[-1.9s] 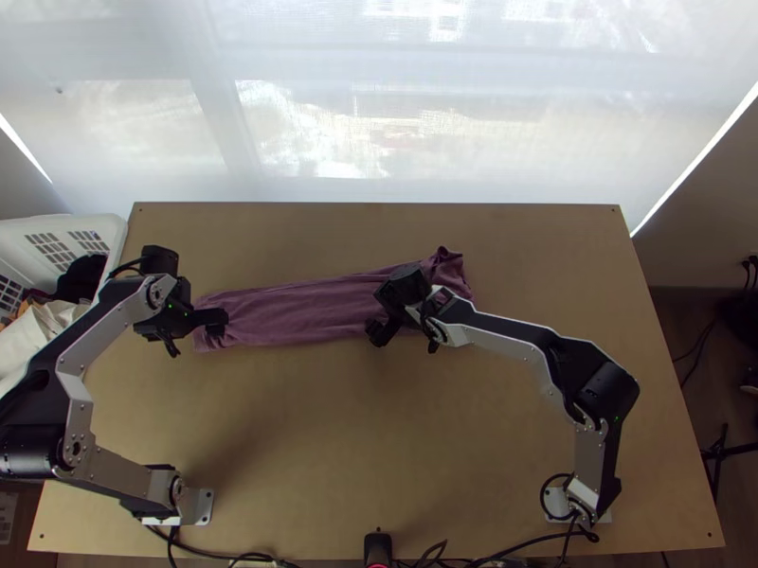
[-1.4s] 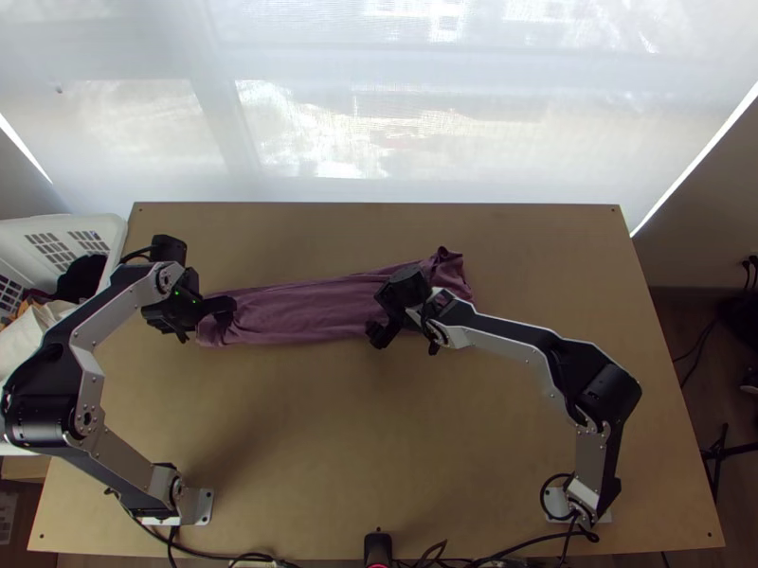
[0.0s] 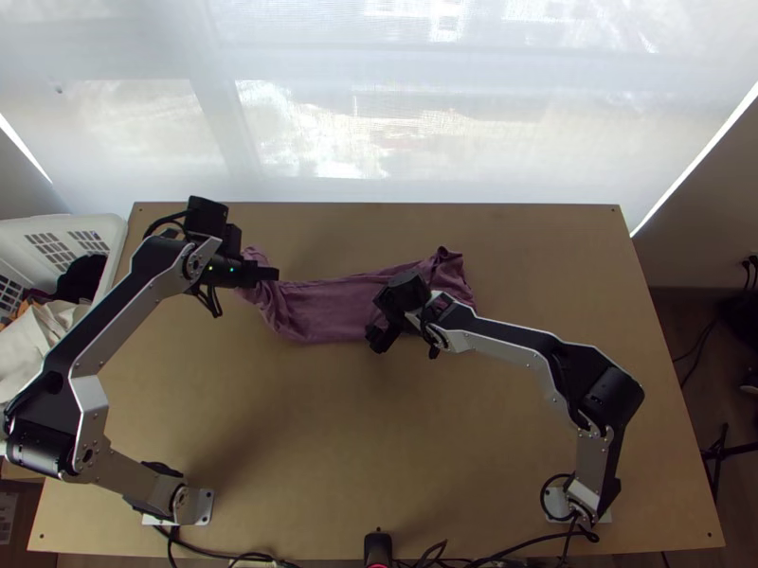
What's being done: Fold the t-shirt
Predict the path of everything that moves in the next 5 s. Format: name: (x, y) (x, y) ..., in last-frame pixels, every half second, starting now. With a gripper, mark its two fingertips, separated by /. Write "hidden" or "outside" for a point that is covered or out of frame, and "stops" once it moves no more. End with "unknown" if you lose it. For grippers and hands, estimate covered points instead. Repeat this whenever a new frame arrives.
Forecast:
purple t-shirt: (359, 299) (370, 297) (382, 294) (393, 292) (402, 293) (408, 296) stops
robot's left gripper: (257, 279)/(258, 279) (287, 261)/(288, 261) (311, 259)/(312, 259) (358, 254)/(359, 255) (401, 255)/(402, 256) (423, 266)/(424, 267) (433, 278)/(443, 284) (396, 255)/(430, 270) (312, 254)/(348, 260) (290, 270)/(327, 276) (290, 271)/(327, 279)
robot's right gripper: (363, 333)/(386, 303) (368, 328)/(392, 297) (405, 283)/(437, 255) (455, 278)/(492, 253) (467, 285)/(504, 261) (469, 286)/(506, 262) (471, 290)/(509, 267) (465, 294)/(503, 270) (392, 274)/(423, 244) (387, 289)/(415, 263) (443, 301)/(475, 279)

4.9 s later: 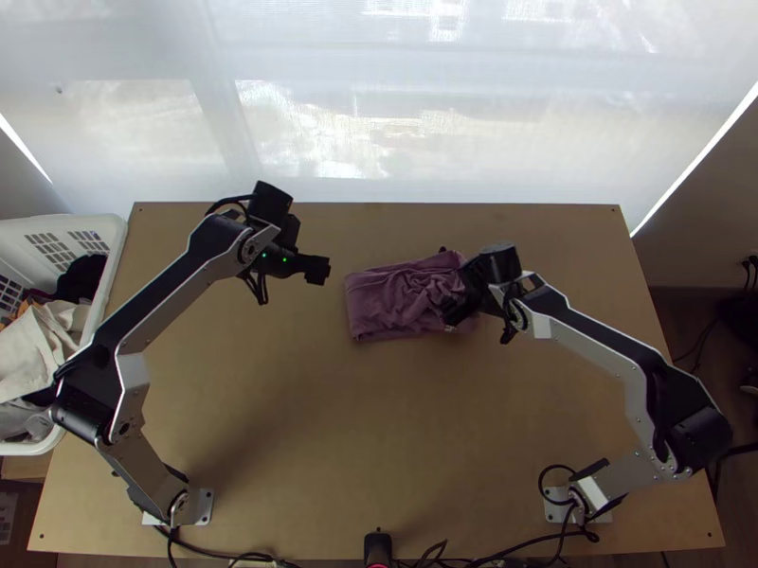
robot's left gripper: (291, 271)/(327, 278) (290, 276)/(326, 284) (332, 287)/(365, 301) (351, 300)/(382, 315) (348, 303)/(379, 318) (351, 290)/(384, 307) (351, 294)/(383, 312) (347, 300)/(378, 318) (342, 304)/(374, 322) (332, 274)/(367, 292) (288, 258)/(328, 275)
robot's right gripper: (435, 299)/(467, 276) (442, 281)/(477, 260) (405, 284)/(438, 261) (413, 317)/(444, 294) (441, 324)/(474, 303) (429, 292)/(463, 270) (408, 281)/(443, 260) (418, 305)/(450, 286) (440, 313)/(473, 295) (421, 295)/(455, 273) (391, 311)/(420, 286)

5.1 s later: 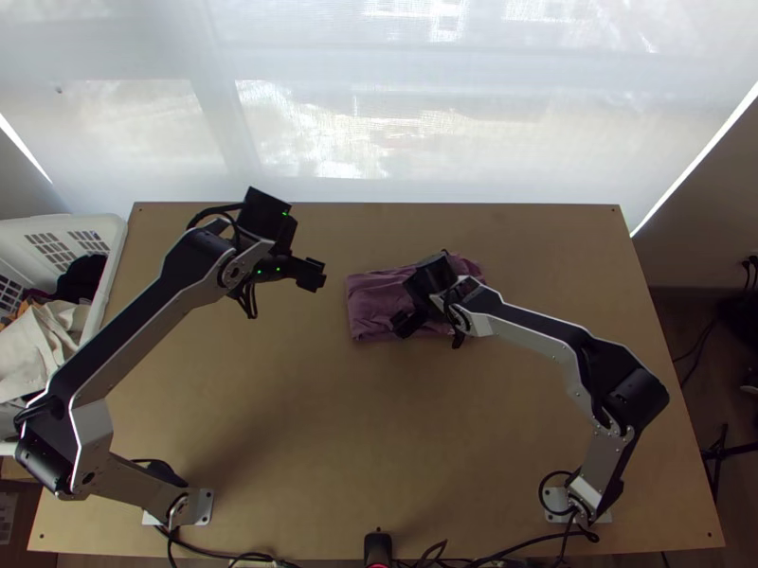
purple t-shirt: (419, 299) (420, 299) (469, 284) (514, 274) (559, 263) (589, 252) (589, 251) (585, 255) (585, 259) (590, 263) (591, 264)
robot's left gripper: (277, 257)/(317, 272) (226, 252)/(271, 263) (201, 259)/(247, 268) (185, 269)/(233, 278) (173, 280)/(221, 289) (166, 288)/(215, 296) (164, 291)/(213, 299) (165, 294)/(214, 301) (167, 295)/(215, 303) (168, 299)/(215, 307) (168, 302)/(216, 310)
robot's right gripper: (390, 316)/(419, 292) (403, 317)/(431, 295) (451, 300)/(483, 284) (518, 280)/(553, 271) (561, 262)/(597, 259) (573, 245)/(609, 245) (572, 237)/(608, 240) (560, 250)/(596, 252) (567, 270)/(603, 271) (590, 263)/(628, 265) (557, 228)/(593, 229)

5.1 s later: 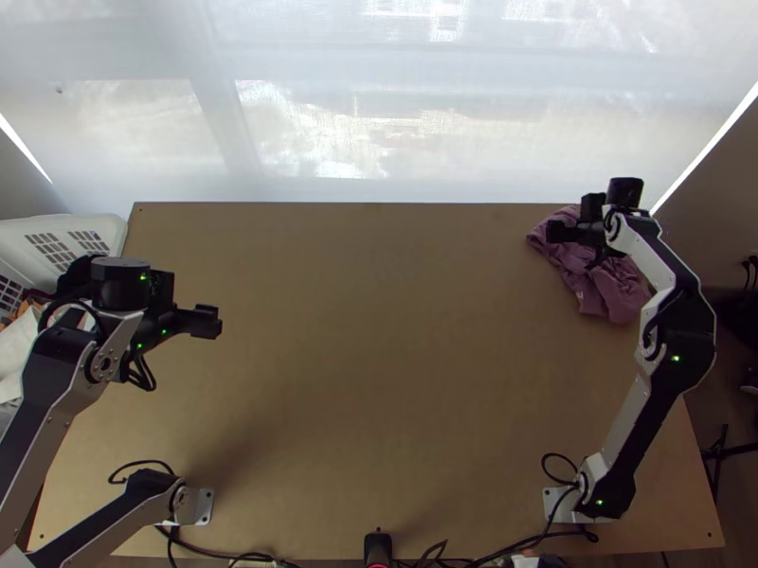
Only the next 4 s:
purple t-shirt: (591, 264) (594, 263) (603, 260) (606, 262) (606, 264) (606, 273) (609, 284) stops
robot's left gripper: (168, 302)/(216, 311) (165, 304)/(213, 311) (166, 301)/(213, 309) (160, 302)/(209, 309) (156, 301)/(206, 309) (148, 310)/(199, 317) (133, 324)/(186, 331) (112, 353)/(166, 356) (106, 355)/(161, 356)
robot's right gripper: (546, 229)/(581, 229) (534, 230)/(566, 232) (562, 225)/(595, 229) (573, 209)/(607, 215) (571, 266)/(607, 270) (574, 310)/(609, 314) (596, 263)/(635, 265) (595, 273)/(645, 269) (580, 334)/(634, 333)

